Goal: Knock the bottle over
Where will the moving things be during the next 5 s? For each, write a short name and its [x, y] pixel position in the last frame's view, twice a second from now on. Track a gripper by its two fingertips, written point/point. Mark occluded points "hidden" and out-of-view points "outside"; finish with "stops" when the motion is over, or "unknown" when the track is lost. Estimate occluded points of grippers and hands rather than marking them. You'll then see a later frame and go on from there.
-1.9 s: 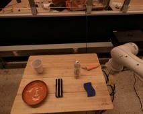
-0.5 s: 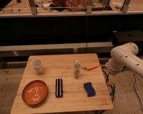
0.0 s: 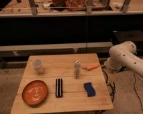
robot's right gripper: [109, 82]/[105, 66] [109, 82]/[104, 66] [108, 80]/[103, 65] [107, 79]/[101, 64] [106, 77]/[100, 63] [105, 76]/[99, 62] [104, 75]/[98, 61] [103, 74]/[97, 60] [103, 73]/[96, 59] [102, 72]/[95, 58] [101, 71]/[94, 58]

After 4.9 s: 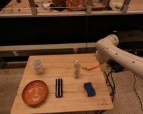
robot's right gripper: [101, 71]/[94, 58] [101, 71]/[94, 58] [100, 70]/[93, 57] [100, 70]/[92, 57] [99, 69]/[91, 57] [99, 69]/[91, 57] [98, 69]/[90, 57] [98, 69]/[89, 57] [97, 68]/[88, 57] [97, 68]/[87, 57] [96, 68]/[86, 58]

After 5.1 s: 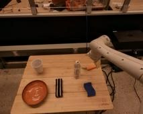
robot's right gripper: [96, 68]/[86, 58] [96, 68]/[86, 58] [96, 68]/[85, 58] [95, 68]/[84, 59] [95, 68]/[83, 60] [95, 68]/[82, 60] [94, 68]/[82, 61] [94, 68]/[80, 62] [92, 68]/[79, 62] [91, 67]/[77, 63] [90, 68]/[76, 64]

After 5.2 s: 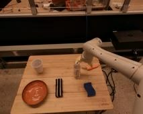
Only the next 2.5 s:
clear plastic bottle: [77, 70] [76, 70] [75, 71] [75, 71] [74, 71] [74, 71]
robot's right gripper: [90, 68]/[76, 64] [88, 68]/[74, 65] [87, 68]/[73, 66] [86, 68]/[72, 66] [85, 68]/[71, 67] [84, 68]/[70, 68]

